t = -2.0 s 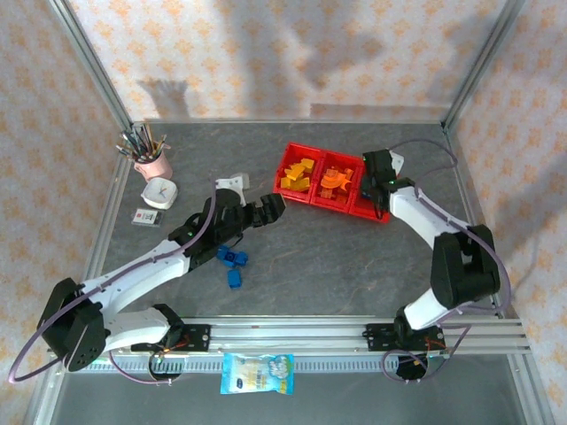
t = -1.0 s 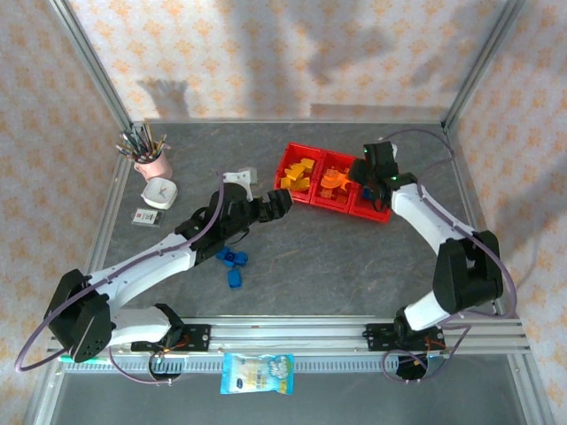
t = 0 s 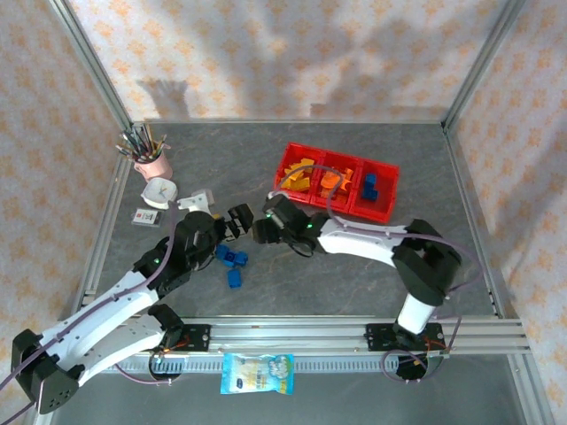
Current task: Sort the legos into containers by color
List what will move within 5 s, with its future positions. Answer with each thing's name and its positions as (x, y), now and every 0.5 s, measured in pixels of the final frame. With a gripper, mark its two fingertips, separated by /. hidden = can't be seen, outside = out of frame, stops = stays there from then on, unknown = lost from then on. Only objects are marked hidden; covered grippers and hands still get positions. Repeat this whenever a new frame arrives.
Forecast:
blue lego brick: (230, 259) (230, 259) (230, 259) hidden hidden hidden hidden hidden hidden (381, 182) (381, 182)
robot's left gripper: (219, 216)/(246, 207) (195, 227)/(222, 213) (177, 235)/(203, 217) (175, 236)/(200, 217) (175, 236)/(200, 217) (174, 236)/(199, 216) (175, 235)/(200, 216) (206, 217)/(232, 204) (252, 204)/(278, 198) (255, 199)/(281, 195) (234, 201)/(261, 195)
robot's right gripper: (258, 229)/(280, 225) (224, 233)/(245, 227) (220, 253)/(236, 242) (222, 256)/(235, 245) (220, 267)/(233, 252) (225, 262)/(235, 252) (231, 254)/(237, 249) (291, 207)/(298, 205) (379, 175)/(386, 178) (377, 162)/(392, 169) (325, 182)/(344, 184)

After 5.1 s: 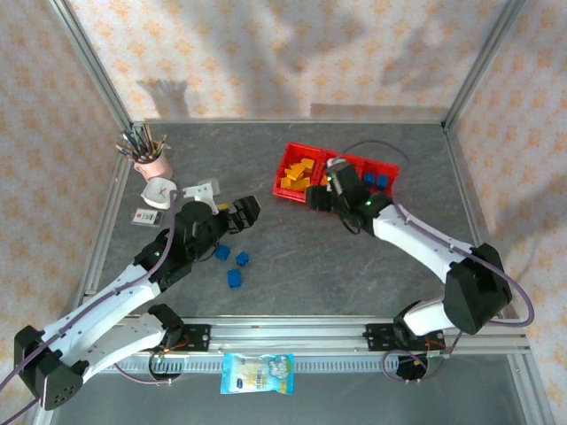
small blue lego brick: (242, 259) (242, 259) (242, 259) hidden hidden hidden (368, 194) stops
robot's left gripper: (228, 205)/(254, 198) (204, 219)/(231, 207) (193, 226)/(219, 211) (186, 227)/(212, 211) (186, 227)/(212, 212) (202, 222)/(229, 209) (241, 206)/(268, 199) (240, 200)/(268, 193) (212, 215)/(239, 203) (178, 232)/(202, 213) (174, 234)/(198, 214)
robot's right gripper: (312, 193)/(332, 193) (261, 245)/(279, 233) (240, 255)/(257, 242) (233, 260)/(248, 248) (239, 257)/(246, 251) (278, 217)/(286, 215) (369, 179)/(377, 182) (349, 172)/(368, 178) (271, 211)/(294, 207) (214, 250)/(233, 237) (219, 251)/(225, 245)

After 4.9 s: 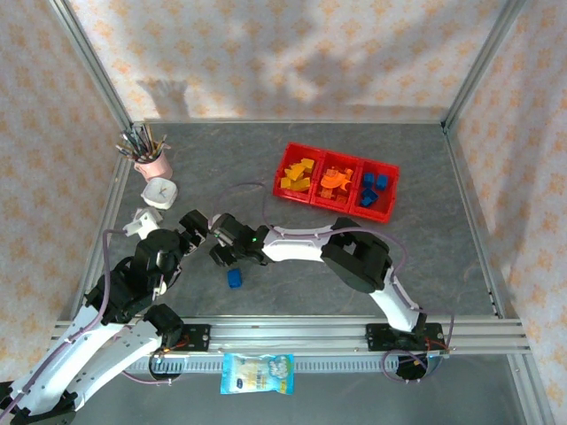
blue lego brick: (234, 278) (234, 278) (234, 278) (234, 278) (234, 278) (234, 278) hidden hidden hidden (365, 196) (364, 197)
robot's left gripper: (174, 234)/(198, 214) (192, 223)/(218, 207) (254, 203)/(280, 197) (256, 197)/(283, 192) (201, 215)/(228, 203) (174, 235)/(202, 217) (174, 235)/(201, 217) (213, 212)/(241, 201) (233, 200)/(260, 190) (199, 185)/(227, 171) (156, 210)/(186, 199)
robot's right gripper: (217, 254)/(226, 245) (250, 224)/(257, 221) (367, 180)/(374, 182) (354, 171)/(373, 177) (268, 228)/(291, 223) (225, 274)/(247, 264) (235, 270)/(243, 266) (324, 199)/(333, 200) (367, 176)/(375, 180) (380, 158)/(409, 172) (404, 208)/(432, 222)

